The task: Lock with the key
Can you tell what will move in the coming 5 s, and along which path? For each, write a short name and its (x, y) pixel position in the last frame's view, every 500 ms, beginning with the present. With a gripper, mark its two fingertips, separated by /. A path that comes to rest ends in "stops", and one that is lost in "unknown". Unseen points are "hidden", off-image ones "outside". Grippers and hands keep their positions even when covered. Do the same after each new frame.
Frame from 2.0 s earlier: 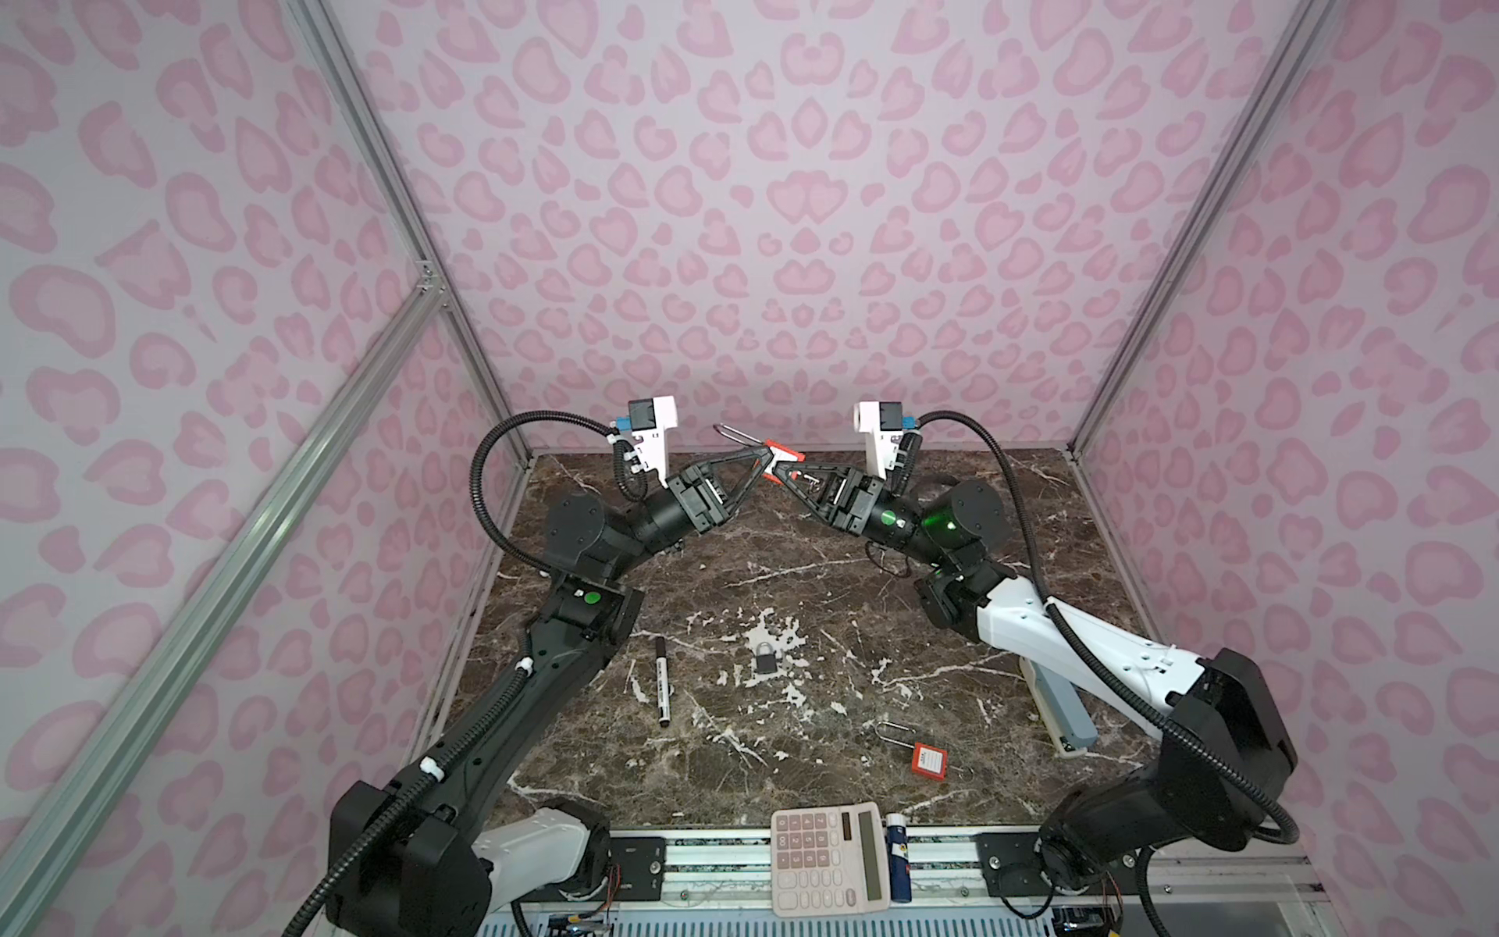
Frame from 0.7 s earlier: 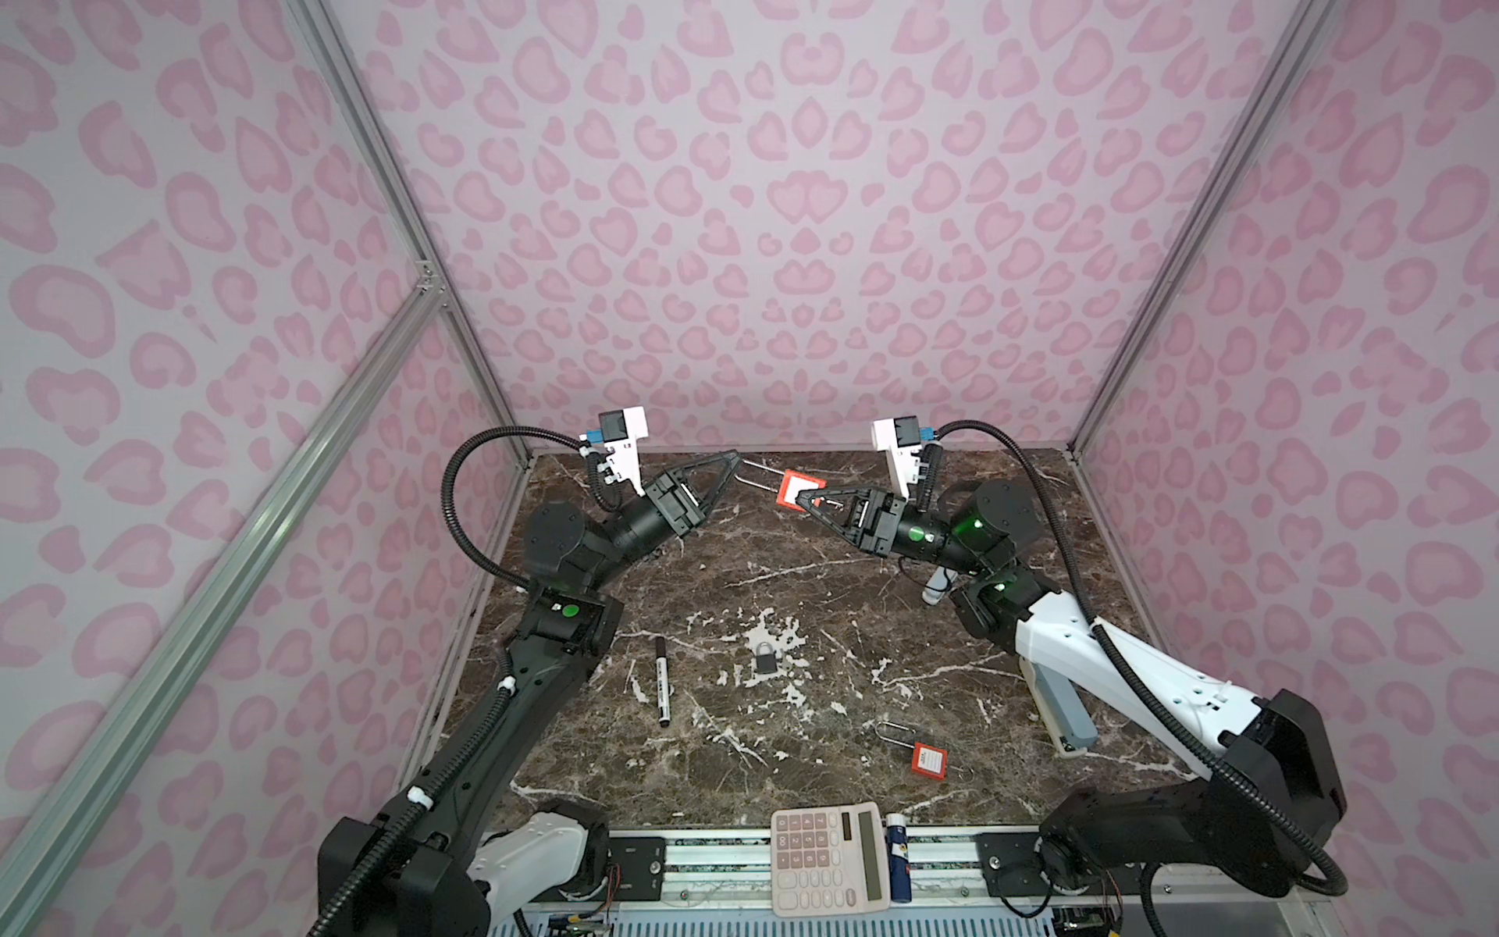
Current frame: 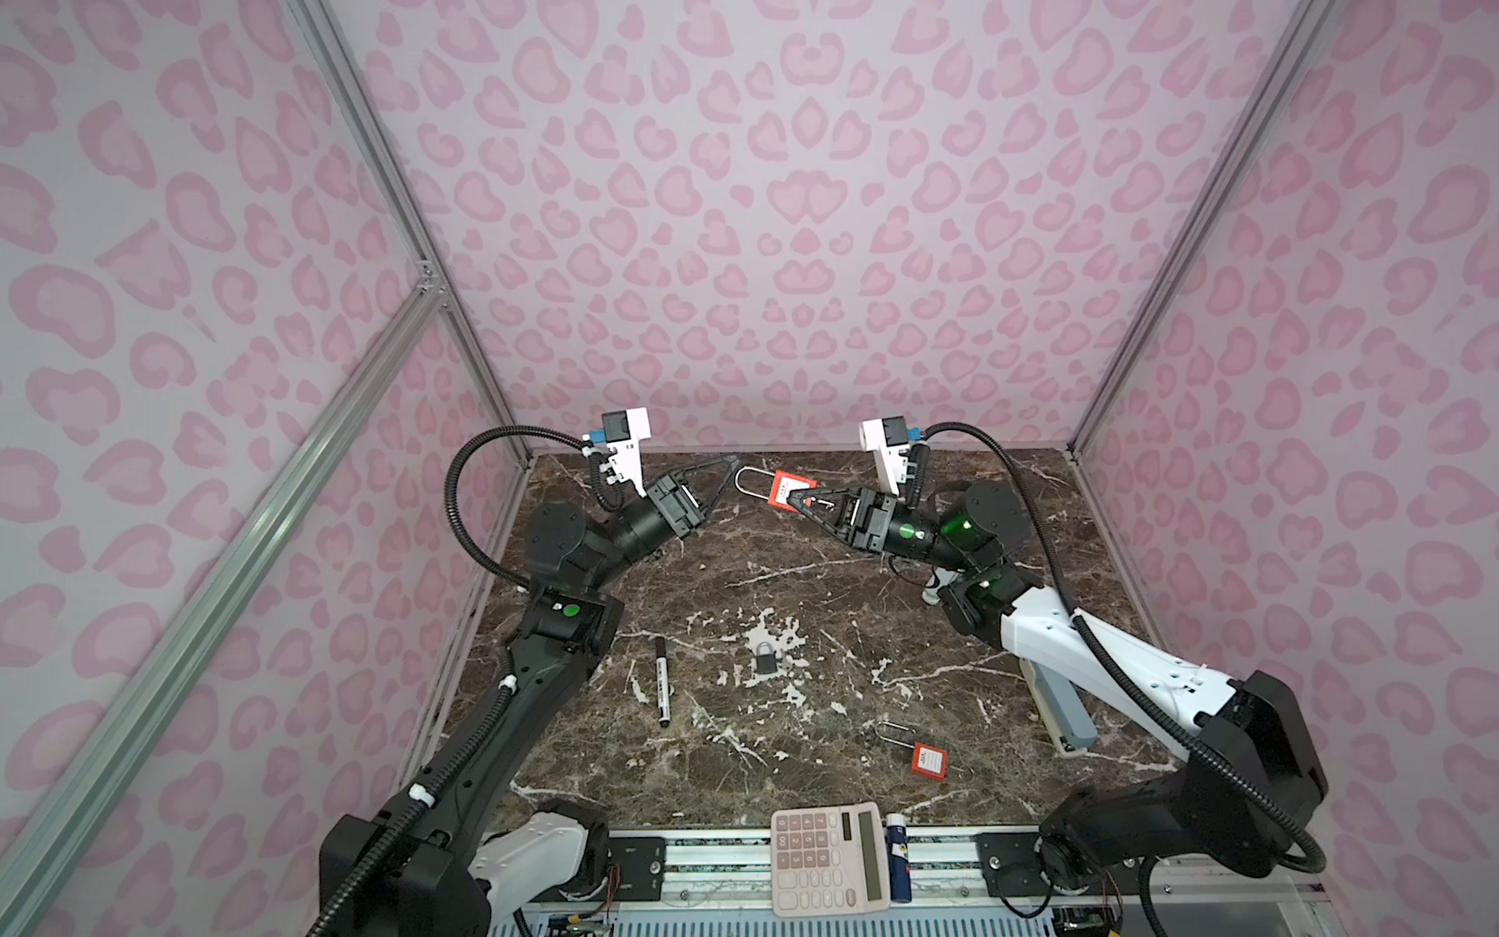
red padlock: (780, 490) (774, 490) (768, 487) (749, 494) stops
robot's right gripper: (791, 496)/(789, 495) (784, 495)/(782, 495) (780, 494)/(778, 494) (758, 499)/(757, 499) (760, 496)/(756, 494) (791, 489)/(787, 487) (778, 512)/(781, 509) (783, 543)/(797, 531) (823, 550)/(849, 527) (801, 486)/(814, 478) (786, 491)/(789, 488)

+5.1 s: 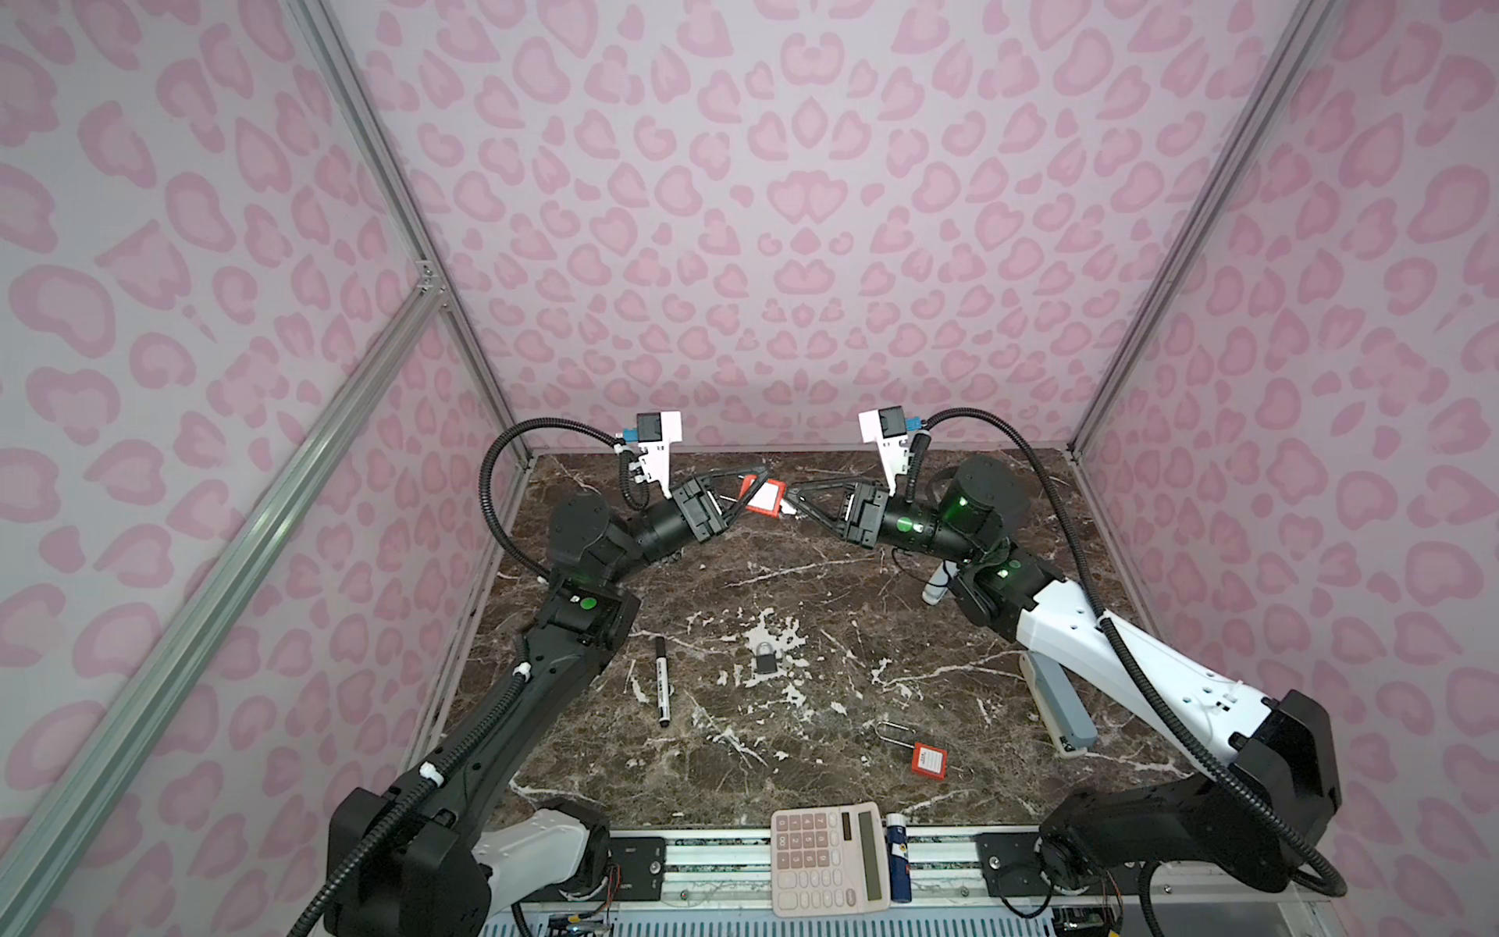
red padlock: (752, 494) (752, 494) (759, 501) (752, 494) (756, 512) (761, 600) (798, 648) stops
small silver key: (789, 506) (789, 506) (796, 513) (808, 508) (828, 522) (855, 579) (892, 607) (903, 611) stops
robot's left gripper: (764, 470)/(766, 469) (765, 471)/(767, 470) (768, 475)/(770, 475) (766, 472)/(768, 472) (764, 478)/(767, 477) (767, 583)/(775, 583) (813, 639)/(822, 640) (821, 648)/(830, 649) (817, 649)/(829, 649) (807, 638)/(830, 640) (809, 629)/(835, 632)
robot's right gripper: (788, 491)/(791, 489) (788, 495)/(788, 495) (799, 500)/(799, 500) (821, 501)/(821, 500) (838, 510)/(839, 510) (863, 577)/(863, 578) (897, 607)/(898, 607) (909, 611)/(910, 612) stops

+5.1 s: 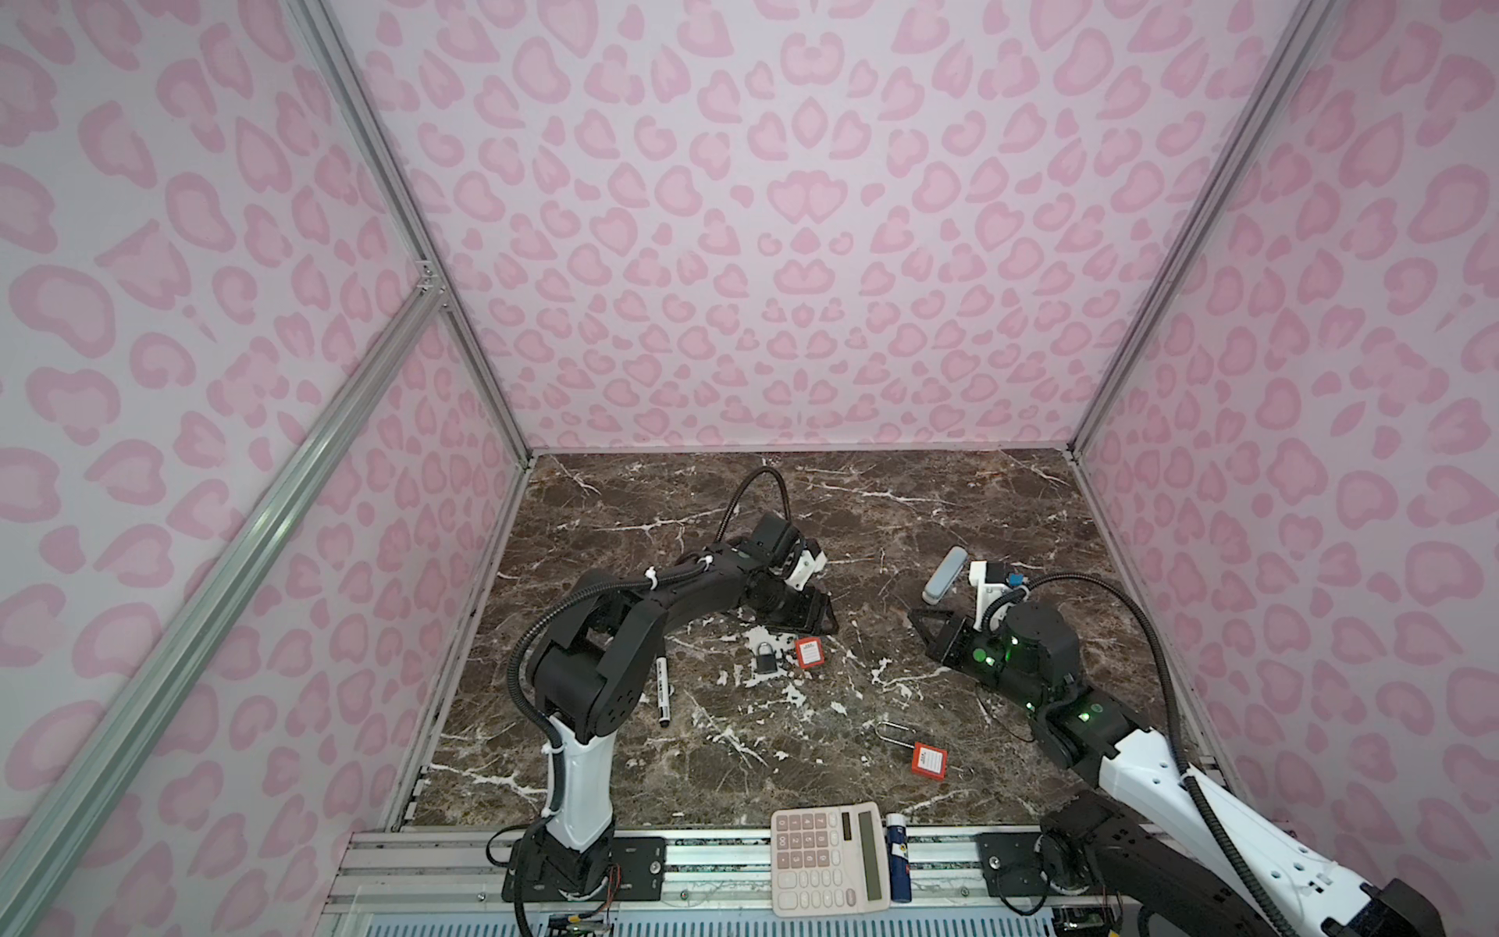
small silver key: (904, 614) (904, 614) (904, 615) (899, 624) (875, 644) (857, 641) (847, 640) (840, 642) stops
robot's left gripper: (811, 628)/(837, 631) (815, 634)/(837, 636) (808, 624)/(840, 629) (803, 618)/(837, 623) (798, 596)/(833, 602) (792, 612)/(827, 615) stops
robot's right gripper: (910, 613)/(911, 613) (910, 614)/(910, 614) (909, 615)/(910, 616) (906, 626)/(907, 626) (882, 653)/(883, 654) (868, 646)/(869, 646) (857, 644)/(858, 645) (848, 649)/(862, 661) (844, 648)/(863, 666) (837, 650)/(853, 667) (857, 623)/(885, 632)

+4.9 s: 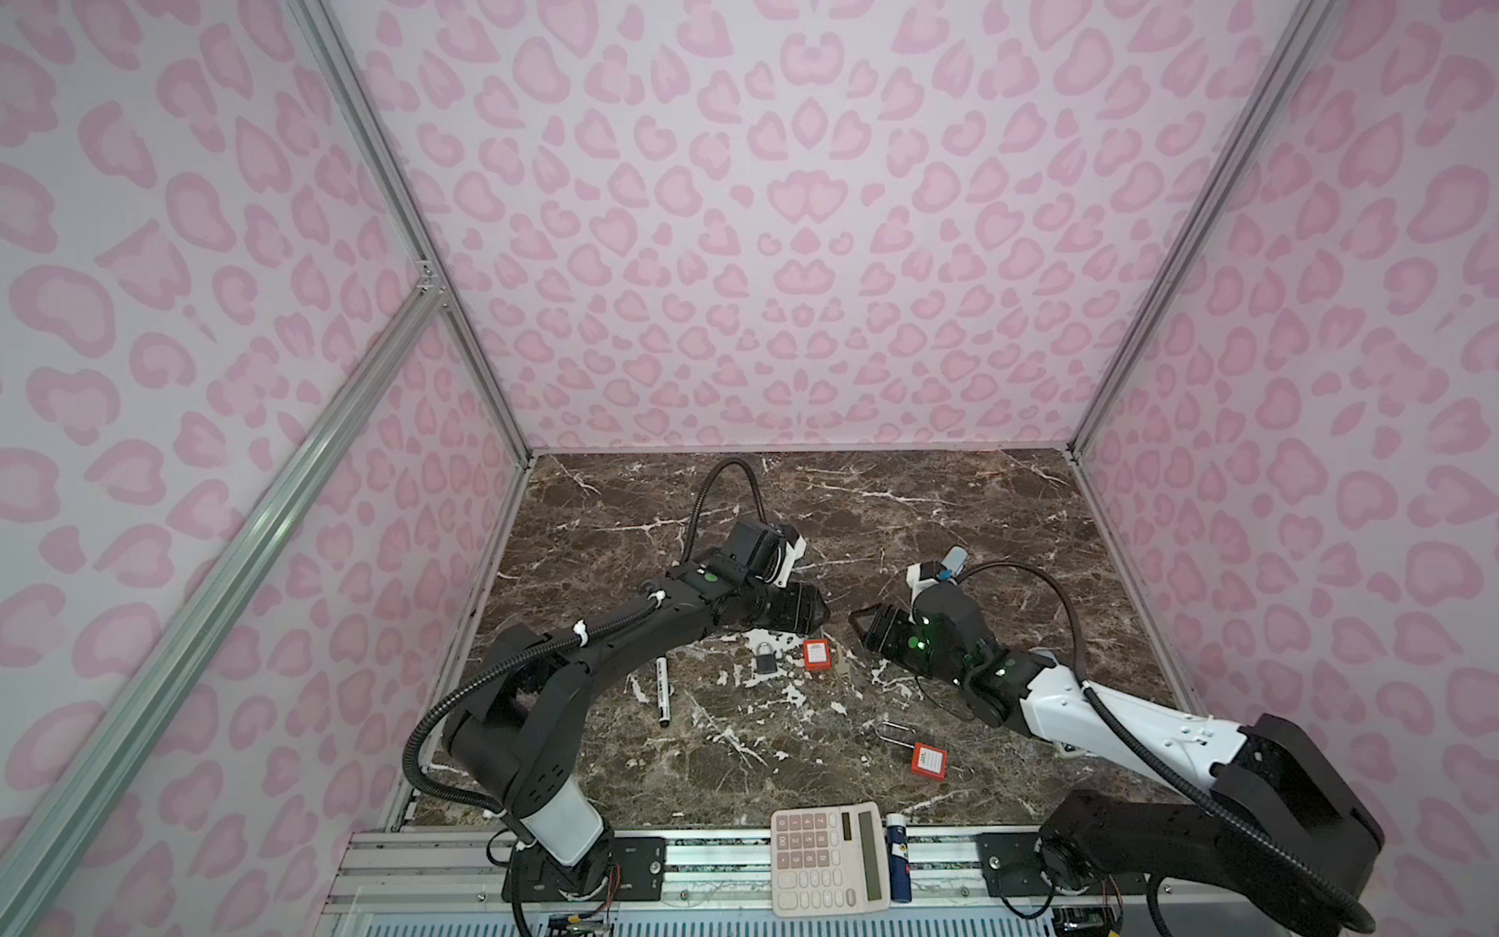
red padlock: (921, 757) (921, 757) (922, 756) (926, 754) (929, 752) (928, 749) (921, 735) (885, 663) (835, 615) (824, 609) (822, 606)
robot's right gripper: (851, 618)/(875, 631) (871, 704)/(908, 693) (897, 758)/(939, 736) (913, 776)/(954, 751) (922, 750)/(964, 733) (919, 757)/(950, 747) (918, 753)/(939, 745) (866, 657)/(887, 651) (829, 634)/(847, 625) (821, 628)/(837, 618) (820, 619)/(836, 607)

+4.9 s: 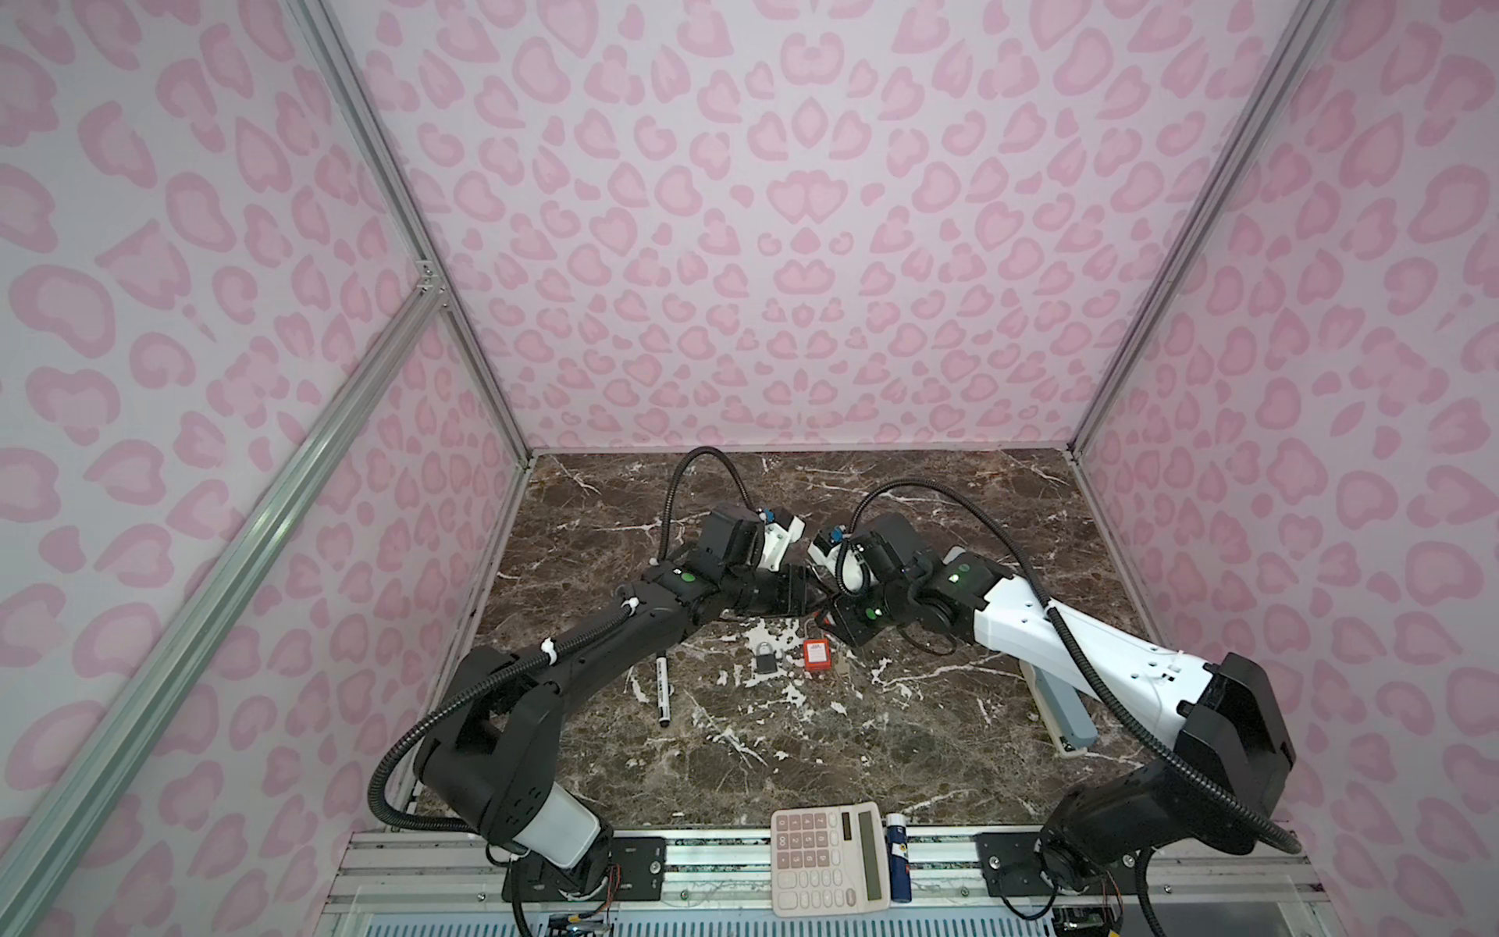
red padlock: (822, 607) (822, 605) (814, 590) (800, 545) (804, 500) (805, 488) (805, 483) (804, 483) (803, 483) (818, 481) (820, 497)
robot's left gripper: (818, 600)/(835, 599) (827, 597)/(835, 596) (821, 587)/(829, 586) (795, 538)/(802, 536) (803, 489)/(807, 490) (807, 470)/(810, 473) (809, 473)/(811, 475) (809, 474)/(811, 476) (806, 473)/(812, 479) (785, 474)/(795, 482) (771, 468)/(781, 475)
robot's right gripper: (819, 621)/(835, 609) (818, 617)/(834, 604) (810, 614)/(835, 591) (851, 550)/(875, 537) (854, 482)/(858, 478) (830, 487)/(831, 484) (825, 486)/(825, 482) (822, 488)/(823, 485) (821, 487)/(822, 486) (841, 484)/(842, 483) (842, 501)/(842, 499)

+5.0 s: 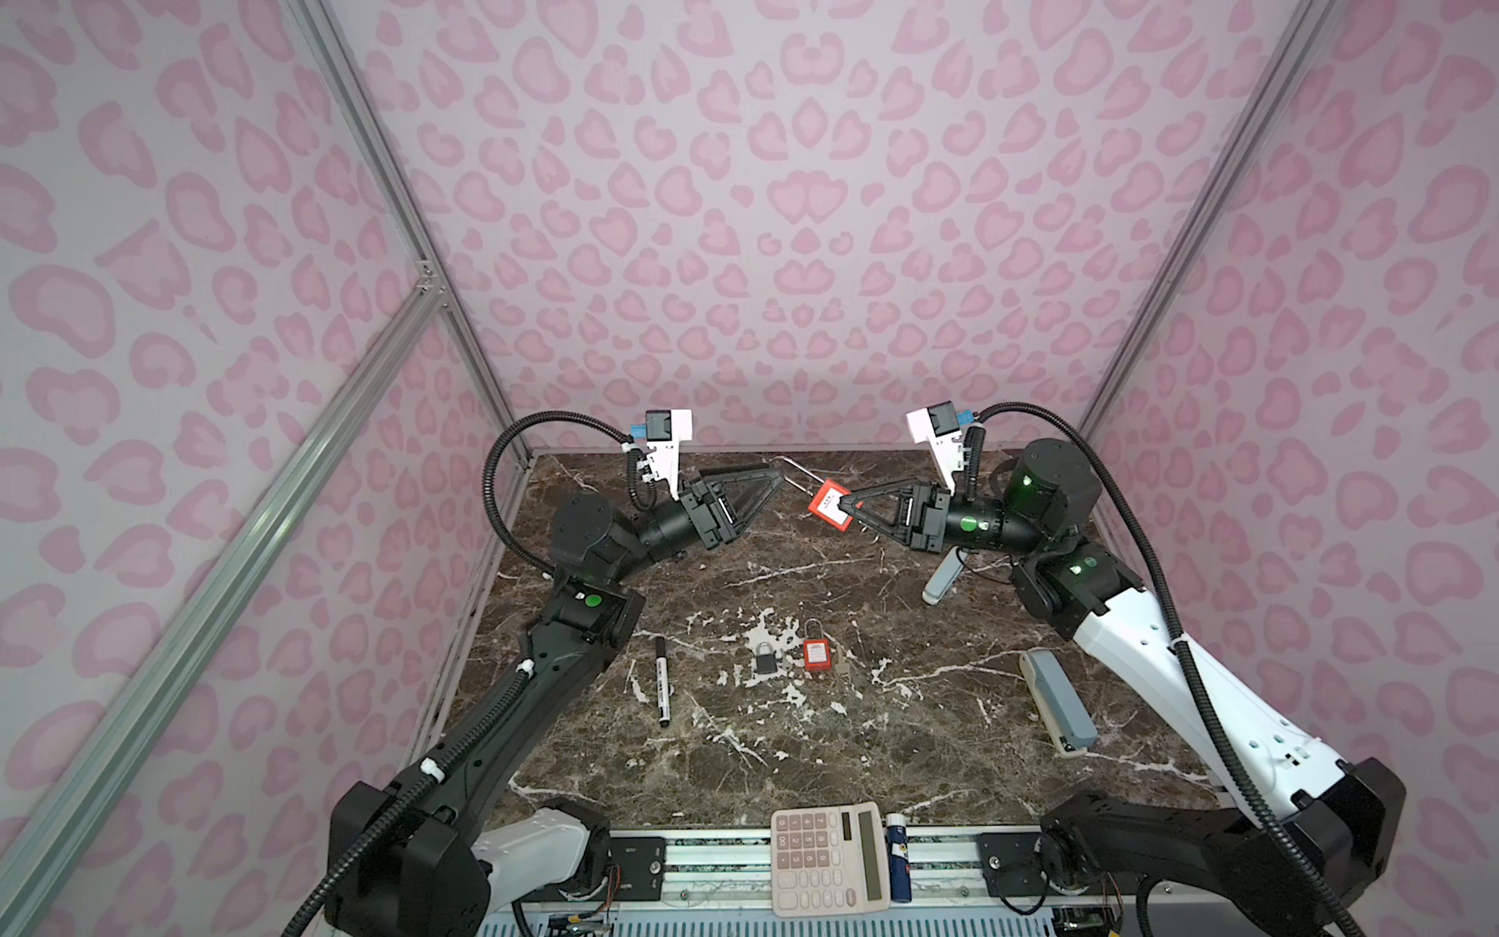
robot's left gripper: (771, 468)/(781, 475) (775, 470)/(777, 472) (776, 471)/(777, 471) (778, 472)/(779, 473) (776, 471)/(776, 471) (775, 475)/(780, 481) (795, 485)/(801, 491) stops
robot's right gripper: (842, 501)/(842, 499) (836, 511)/(836, 509) (834, 510)/(835, 508) (825, 508)/(824, 506) (820, 502)/(819, 501) (821, 497)/(820, 496) (821, 490)/(820, 489) (818, 495)/(817, 494) (813, 493)/(812, 492) (821, 494)/(820, 490) (830, 509)/(832, 505)

